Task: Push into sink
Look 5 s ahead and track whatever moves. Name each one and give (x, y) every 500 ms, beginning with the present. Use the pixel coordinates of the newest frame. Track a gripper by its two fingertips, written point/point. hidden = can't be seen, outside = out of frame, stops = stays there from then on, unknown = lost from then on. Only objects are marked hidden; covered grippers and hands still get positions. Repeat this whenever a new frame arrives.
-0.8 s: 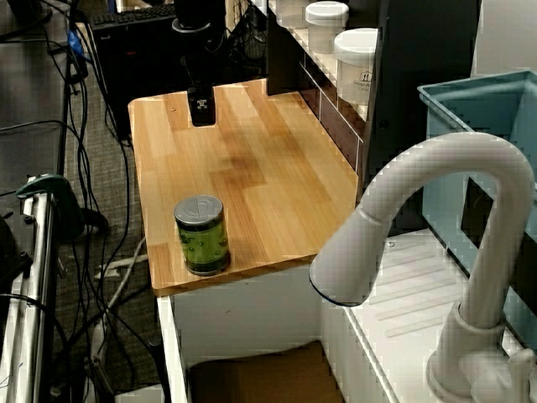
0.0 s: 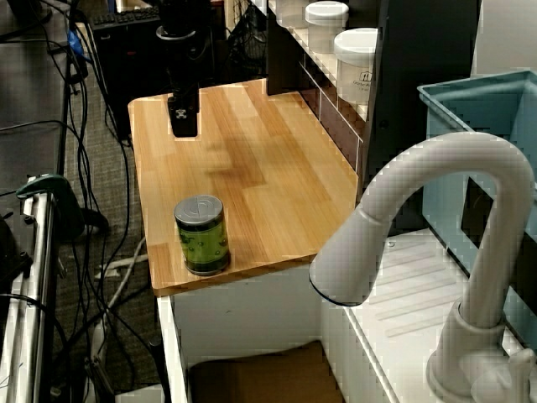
green tin can: (202, 235) (202, 235) (202, 235) (202, 235) (202, 235) (202, 235) (203, 237) (212, 241) (216, 281) (219, 329) (220, 359)
black robot gripper: (185, 136)/(185, 131) (169, 154)/(169, 148) (163, 168)/(164, 162) (161, 178)/(162, 172) (164, 178)/(165, 172) (170, 198)/(171, 192) (178, 207)/(179, 200) (191, 220)/(191, 213) (200, 241)/(201, 234) (208, 262)/(209, 255) (213, 275)/(214, 267)

